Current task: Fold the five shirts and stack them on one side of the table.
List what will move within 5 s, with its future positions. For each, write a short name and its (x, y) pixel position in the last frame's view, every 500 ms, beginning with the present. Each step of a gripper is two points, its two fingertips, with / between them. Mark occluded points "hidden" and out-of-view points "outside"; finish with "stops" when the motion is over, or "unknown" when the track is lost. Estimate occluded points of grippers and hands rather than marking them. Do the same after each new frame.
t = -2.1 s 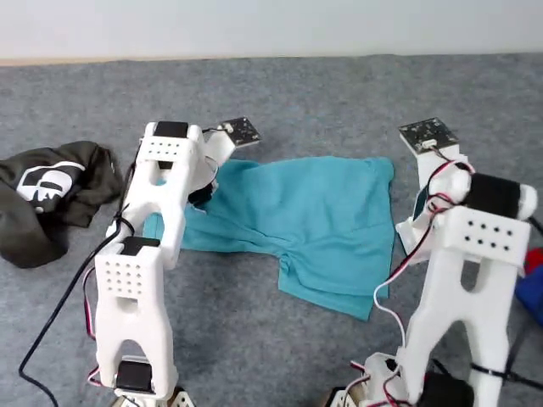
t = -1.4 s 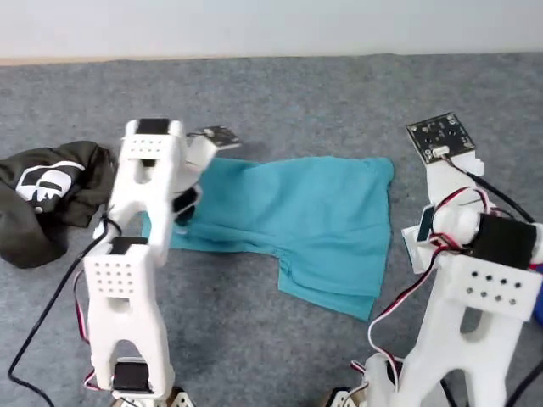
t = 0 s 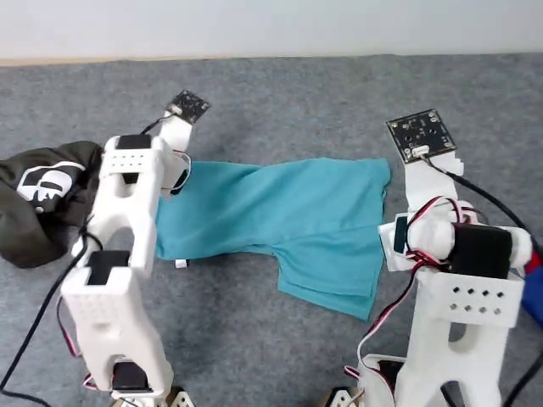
left gripper: (173, 196)/(167, 197) (160, 179)/(154, 180) (162, 165)/(156, 166) (181, 178)/(175, 179) (171, 179)/(165, 180) (192, 183)/(186, 184) (182, 187)/(176, 188) (173, 167)/(167, 167) (165, 146)/(159, 147) (122, 151)/(115, 152) (102, 155)/(94, 156)
right gripper: (407, 252)/(414, 250) (407, 252)/(414, 250) (407, 252)/(414, 250) (407, 252)/(414, 250) (407, 252)/(414, 250) (407, 252)/(414, 250) (407, 252)/(414, 250) (398, 231)/(404, 230) (388, 209)/(395, 209) (376, 198)/(383, 198) (363, 202)/(369, 202)

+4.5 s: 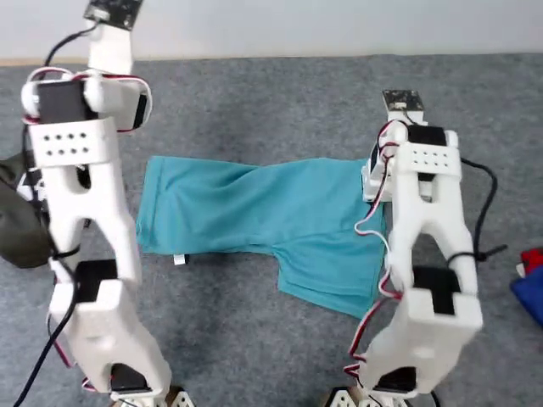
teal shirt: (275, 221) (275, 221) (278, 222) (292, 224) (296, 226) (296, 226) (296, 226) (296, 226) (297, 227) (301, 231) (302, 231)
left gripper: (122, 151)/(115, 152) (102, 155)/(94, 156) (87, 159)/(78, 159) (87, 159)/(78, 159) (89, 158)/(81, 159) (102, 157)/(94, 158) (103, 163)/(95, 164) (96, 174)/(88, 175) (94, 176)/(86, 177) (94, 176)/(86, 177) (124, 180)/(116, 180)
right gripper: (376, 198)/(383, 198) (363, 202)/(369, 202) (360, 208)/(366, 209) (387, 224)/(393, 226) (383, 225)/(389, 226) (363, 242)/(369, 242) (353, 259)/(359, 258) (348, 277)/(354, 275) (346, 291)/(352, 289) (354, 310)/(360, 311) (371, 304)/(377, 306)

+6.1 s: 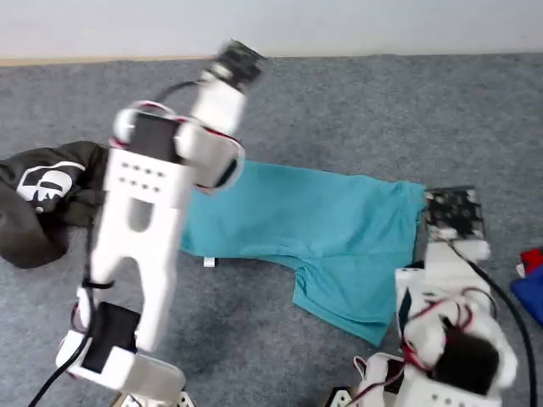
teal shirt: (302, 231) (302, 231) (302, 231) (302, 231) (302, 231) (302, 231) (300, 228) (296, 222) (292, 216) (288, 211) (288, 212)
left gripper: (206, 189)/(199, 187) (282, 242)/(276, 237) (311, 288)/(296, 270) (328, 325)/(310, 295) (336, 332)/(319, 299) (344, 324)/(330, 293) (348, 297)/(341, 286) (338, 262)/(333, 256) (325, 226)/(319, 221) (313, 195)/(304, 188) (319, 194)/(300, 184)
right gripper: (415, 278)/(422, 279) (423, 282)/(432, 282) (424, 286)/(432, 286) (422, 291)/(431, 291) (421, 297)/(429, 297) stops

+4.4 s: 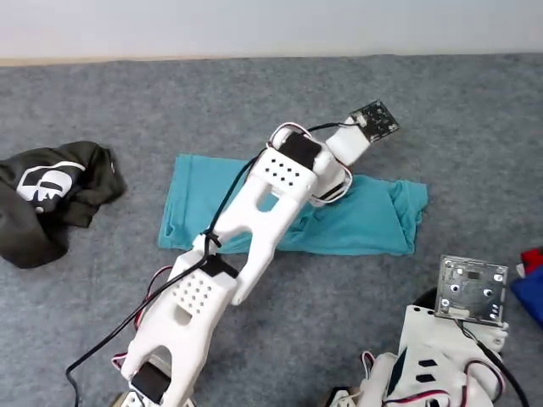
left gripper: (314, 198)/(308, 192) (316, 190)/(295, 180) (325, 209)/(312, 202) (309, 222)/(302, 219) (322, 219)/(315, 215) (314, 210)/(307, 207) (308, 201)/(301, 198) (314, 206)/(308, 202) (312, 215)/(305, 211) (301, 214)/(295, 211) (310, 225)/(303, 221)

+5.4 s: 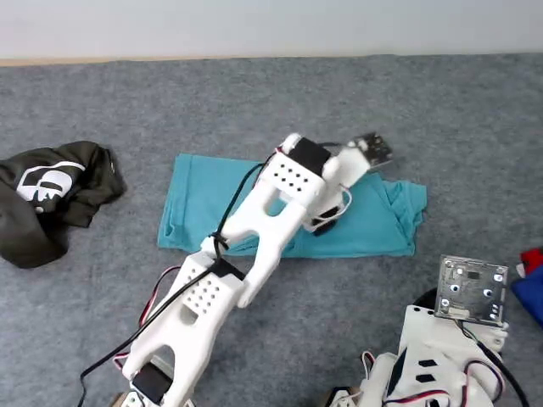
teal shirt: (288, 212) (288, 212) (288, 212) (288, 212) (288, 212) (288, 212) (289, 212) (281, 211) (247, 209) (271, 209) (296, 209)
left gripper: (317, 233)/(311, 229) (298, 226)/(292, 223) (287, 190)/(279, 187) (192, 180)/(158, 176) (184, 196)/(151, 188) (189, 219)/(157, 212) (189, 219)/(173, 215) (176, 216)/(171, 215) (151, 208)/(145, 208) (216, 199)/(210, 198) (284, 205)/(279, 202)

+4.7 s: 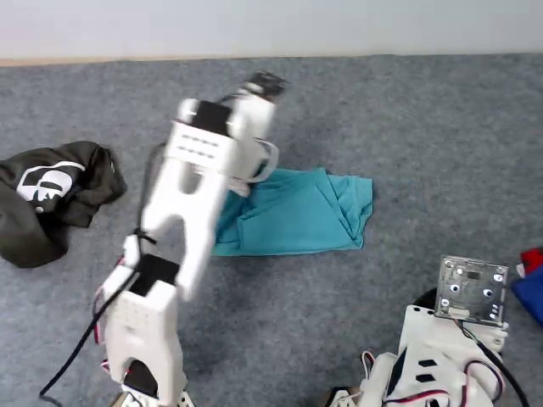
teal shirt: (281, 209) (301, 208) (307, 205) (307, 213) (307, 218) stops
left gripper: (243, 196)/(237, 194) (299, 207)/(293, 203) (325, 214)/(319, 209) (345, 219)/(326, 207) (329, 202)/(303, 188) (246, 153)/(223, 148) (190, 187)/(169, 183) (118, 217)/(97, 217) (71, 244)/(49, 244) (60, 254)/(37, 254) (61, 254)/(38, 255)
right gripper: (421, 298)/(429, 298) (421, 298)/(429, 298) (421, 298)/(429, 298) (421, 298)/(429, 298) (421, 297)/(430, 297) (427, 291)/(435, 291) (419, 283)/(427, 283) (381, 232)/(389, 231) (358, 196)/(370, 194) (354, 184)/(374, 183) (356, 188)/(384, 188)

